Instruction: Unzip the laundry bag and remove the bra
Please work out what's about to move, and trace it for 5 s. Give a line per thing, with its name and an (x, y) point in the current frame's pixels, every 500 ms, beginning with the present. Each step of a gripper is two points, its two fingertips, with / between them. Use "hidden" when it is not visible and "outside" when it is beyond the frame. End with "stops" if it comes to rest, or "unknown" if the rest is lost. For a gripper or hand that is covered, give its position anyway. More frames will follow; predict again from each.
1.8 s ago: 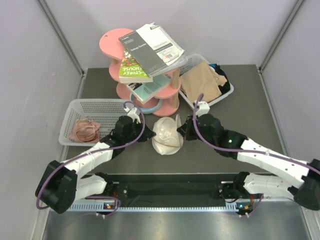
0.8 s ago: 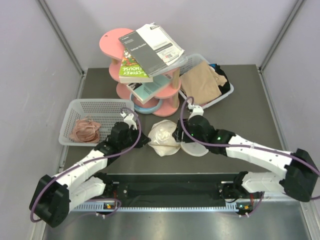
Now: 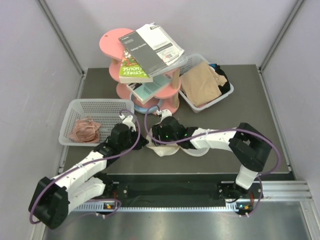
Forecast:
round white mesh laundry bag: (178, 140) (177, 141) (175, 144) (178, 146) (181, 148) stops
white bra: hidden hidden (160, 136) (162, 132) (164, 127) (167, 124) (167, 126) (165, 125) (164, 125) (154, 118) (128, 104)
robot's left gripper: (148, 141)/(148, 141) (147, 141)/(147, 141) (146, 140)/(146, 140) (151, 141)/(151, 141) (152, 142)/(152, 142) (144, 135)/(157, 136) (153, 129)/(164, 134) (158, 127)/(168, 132) (163, 128)/(165, 129) (150, 125)/(150, 125) (119, 107)/(119, 107)
robot's right gripper: (152, 140)/(162, 137) (155, 139)/(155, 139) (162, 136)/(162, 136) (166, 129)/(166, 129) (165, 120)/(165, 120) (173, 117)/(173, 117) (169, 121)/(169, 121) (164, 121)/(164, 121) (161, 122)/(161, 122) (157, 124)/(167, 121) (166, 119)/(179, 116)

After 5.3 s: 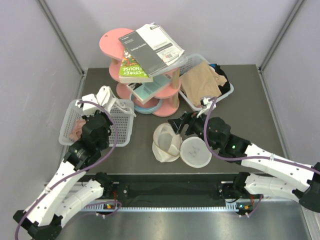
round white mesh laundry bag: (182, 146) (182, 146) (182, 146) (182, 146) (182, 146) (182, 146) (182, 146) (182, 145) (190, 133) (185, 134) (181, 135)
white bra: (110, 101) (108, 106) (116, 120) (115, 126) (113, 128) stops
robot's left gripper: (101, 110)/(101, 110) (101, 114)/(101, 114) (101, 120)/(116, 115) (107, 120)/(125, 115) (114, 107)/(131, 106) (115, 112)/(132, 112) stops
robot's right gripper: (169, 119)/(182, 117) (169, 119)/(182, 117) (170, 120)/(182, 117) (175, 123)/(189, 121) (199, 139)/(213, 141) (206, 151)/(218, 153) (209, 156)/(215, 156) (211, 153)/(211, 153) (222, 124)/(222, 124) (197, 125)/(197, 125) (176, 129)/(176, 129)

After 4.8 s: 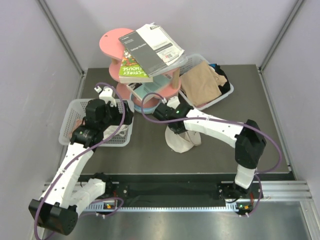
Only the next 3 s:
round white mesh laundry bag: (182, 134) (180, 135) (178, 136) (175, 136) stops
robot's left gripper: (115, 113)/(132, 113) (115, 113)/(132, 113) (115, 113)/(132, 113) (114, 115)/(131, 115) (104, 114)/(121, 111) (97, 112)/(115, 108) (96, 111)/(114, 107)
robot's right gripper: (184, 128)/(184, 128) (169, 133)/(169, 133) (160, 142)/(170, 138) (162, 138)/(178, 131) (198, 120)/(214, 120) (223, 110)/(241, 113) (223, 111)/(241, 113)

